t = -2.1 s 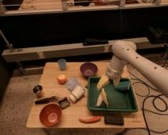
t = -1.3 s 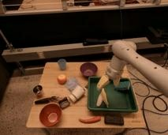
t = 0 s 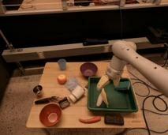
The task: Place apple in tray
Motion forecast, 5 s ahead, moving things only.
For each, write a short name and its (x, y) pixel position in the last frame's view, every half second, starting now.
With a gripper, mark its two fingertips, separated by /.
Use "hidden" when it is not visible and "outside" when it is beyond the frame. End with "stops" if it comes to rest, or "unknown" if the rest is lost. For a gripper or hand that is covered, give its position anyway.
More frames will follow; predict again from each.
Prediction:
robot's right gripper: (114, 86)/(99, 90) (114, 80)/(99, 85) (105, 66)/(92, 74) (105, 66)/(92, 74) (95, 60)/(83, 71) (74, 59)/(65, 73) (69, 65)/(61, 77) (67, 67)/(59, 78) (66, 70)/(58, 81) (67, 75)/(59, 85) (64, 77)/(59, 84)

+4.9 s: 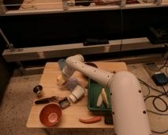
red-yellow apple: (61, 80) (59, 80) (62, 76) (74, 66) (91, 67) (105, 71) (112, 72) (112, 72) (110, 79) (110, 81) (109, 82)
robot's right gripper: (65, 77)/(59, 85) (60, 81)/(59, 82) (62, 77)/(61, 77) (75, 66)/(74, 67) (91, 68)/(91, 69) (112, 73)/(110, 76) (115, 73)/(112, 77) (114, 73)/(112, 77) (112, 79)/(110, 83) (111, 83)/(110, 84) (113, 80)/(108, 87)

